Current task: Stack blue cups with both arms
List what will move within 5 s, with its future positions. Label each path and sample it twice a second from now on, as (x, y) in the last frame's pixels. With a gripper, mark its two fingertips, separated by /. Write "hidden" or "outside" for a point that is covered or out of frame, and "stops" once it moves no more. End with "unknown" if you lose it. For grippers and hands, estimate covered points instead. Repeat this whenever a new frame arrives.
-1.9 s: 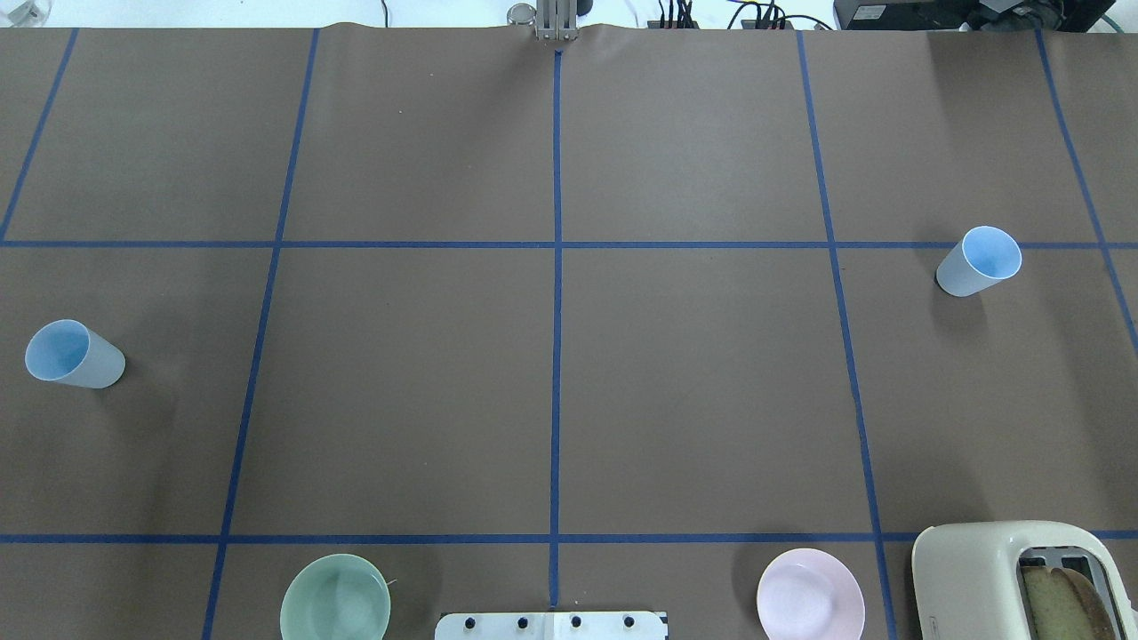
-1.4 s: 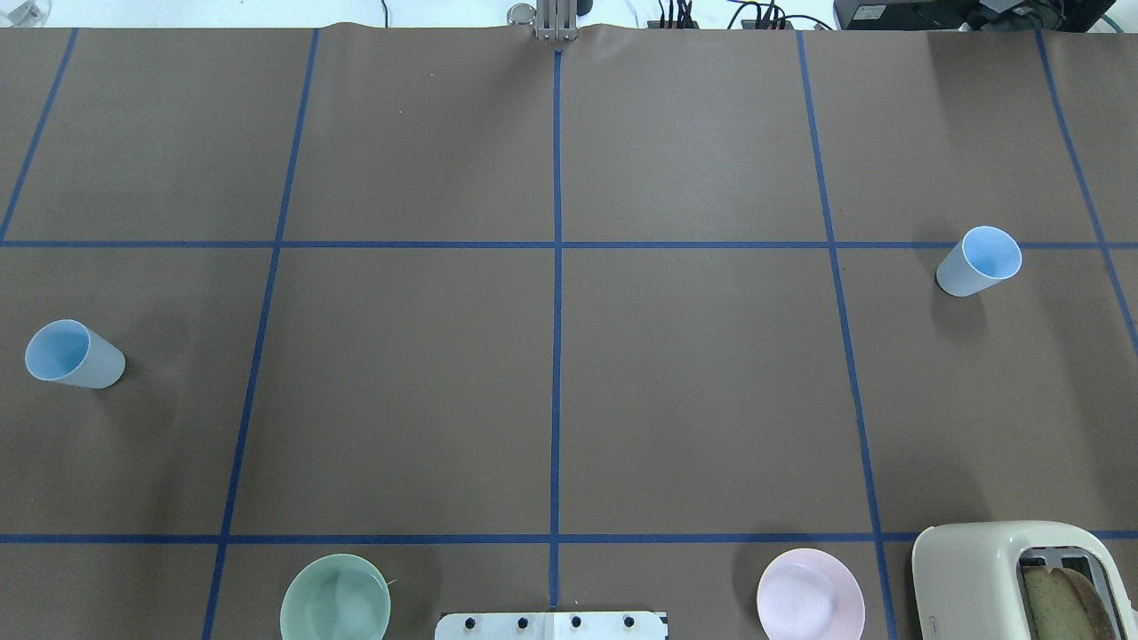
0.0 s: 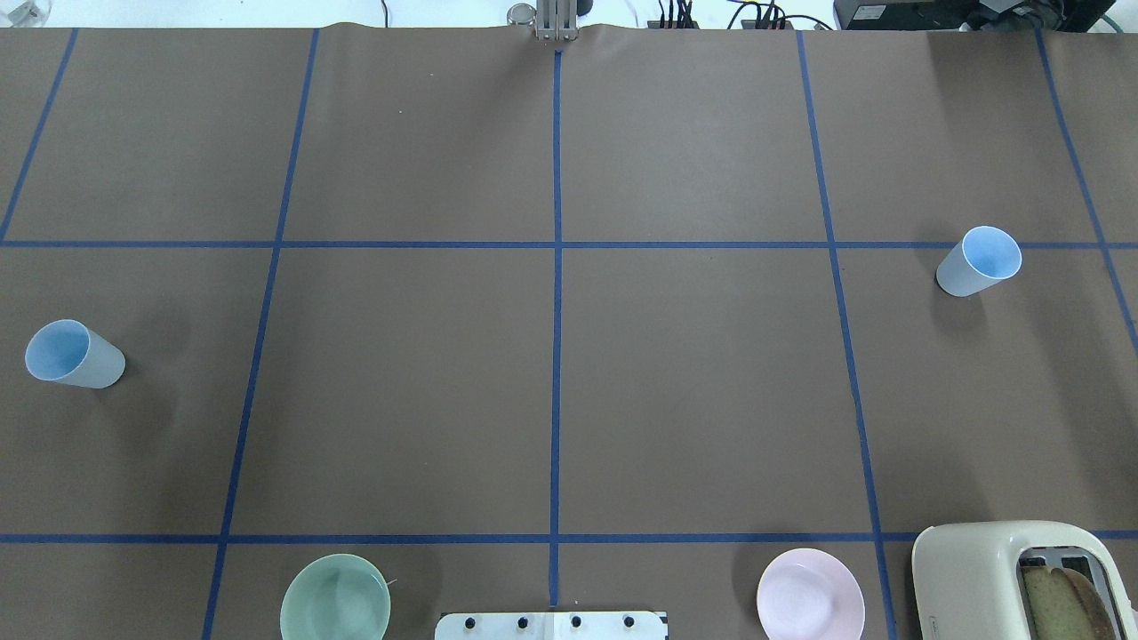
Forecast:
light blue cup: (73, 354) (73, 354) (73, 354) (73, 354) (75, 356) (89, 348) (128, 320) (343, 283) (487, 306) (539, 329) (555, 338)
robot's left gripper: outside outside outside outside/(53, 326) (32, 346)/(69, 355) (59, 349)/(61, 349) (131, 295)/(133, 296) (316, 267)/(318, 267) (478, 306)/(480, 306) (516, 329)/(518, 329) (532, 337)/(534, 337)

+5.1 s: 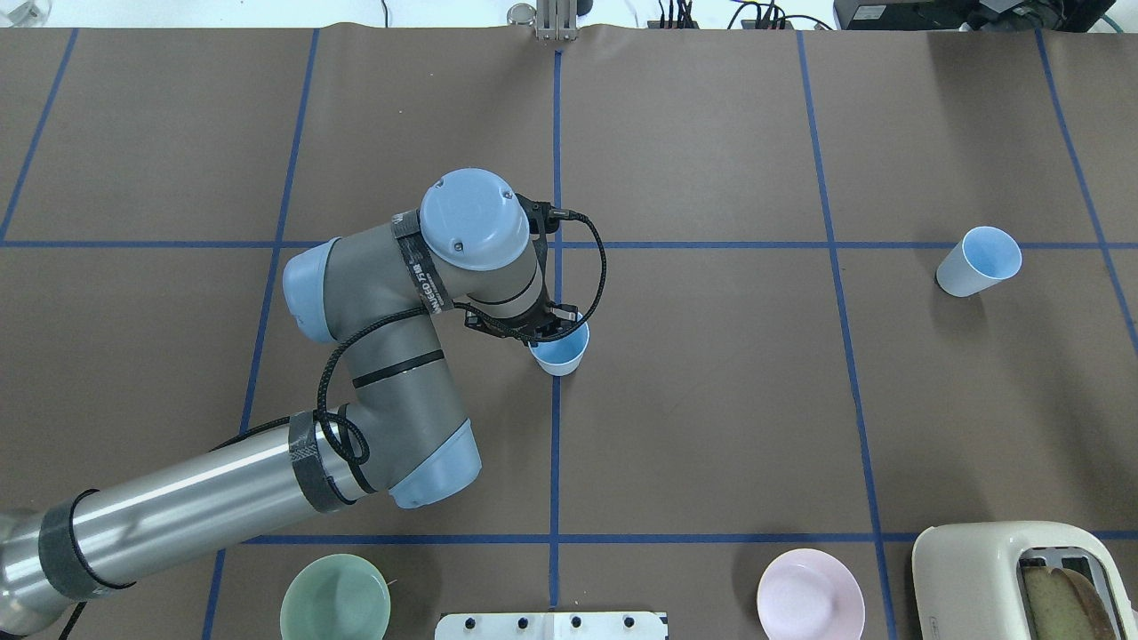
light blue cup: (978, 261) (978, 261) (978, 261) (978, 261) (978, 261) (978, 261) (976, 258) (973, 254) (967, 249) (930, 223) (779, 192)
robot's left gripper: (533, 337)/(535, 337) (531, 335)/(543, 335) (451, 274)/(522, 280) (191, 163)/(265, 183) outside outside outside outside outside outside outside
robot's right gripper: outside outside outside outside (1098, 228)/outside (1026, 215)/(1085, 197) (991, 237)/(1044, 218) (983, 249)/(1019, 236) (985, 241)/(987, 241) (945, 216)/(947, 216) (786, 189)/(789, 189)

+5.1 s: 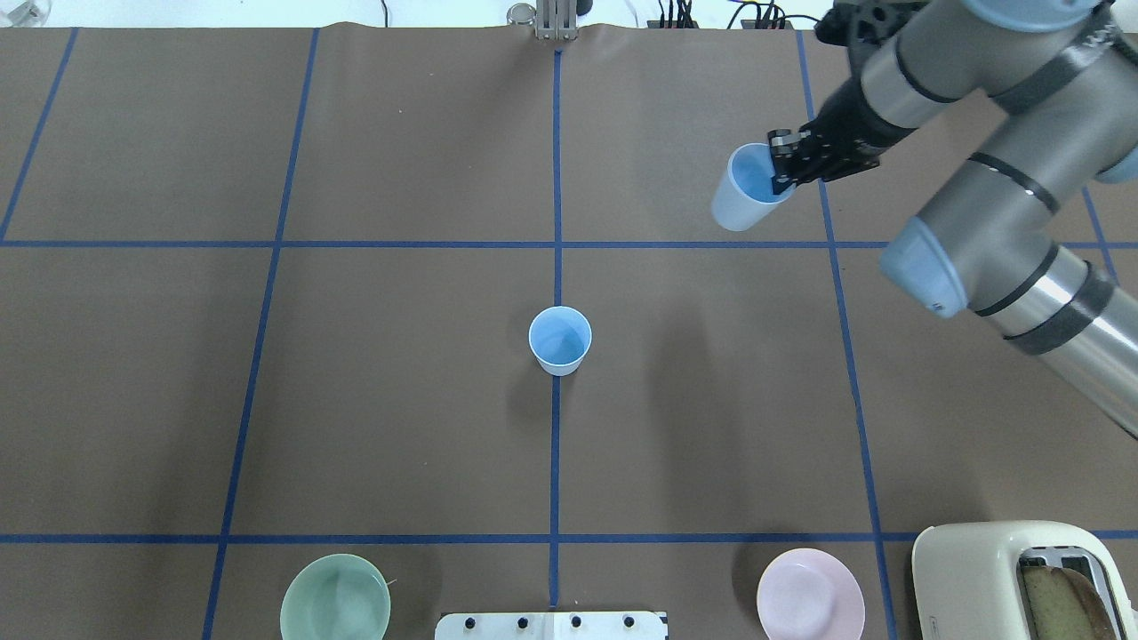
light blue cup: (752, 187) (575, 260) (552, 311) (556, 330) (561, 334) stops
robot's right gripper: (754, 192)/(757, 192) (601, 265)/(605, 265) (583, 313)/(586, 313) (587, 334)/(589, 334) (587, 339)/(601, 341) (565, 303)/(631, 311) (646, 183)/(722, 187) (876, 105)/(951, 91) (1114, 152)/outside outside outside

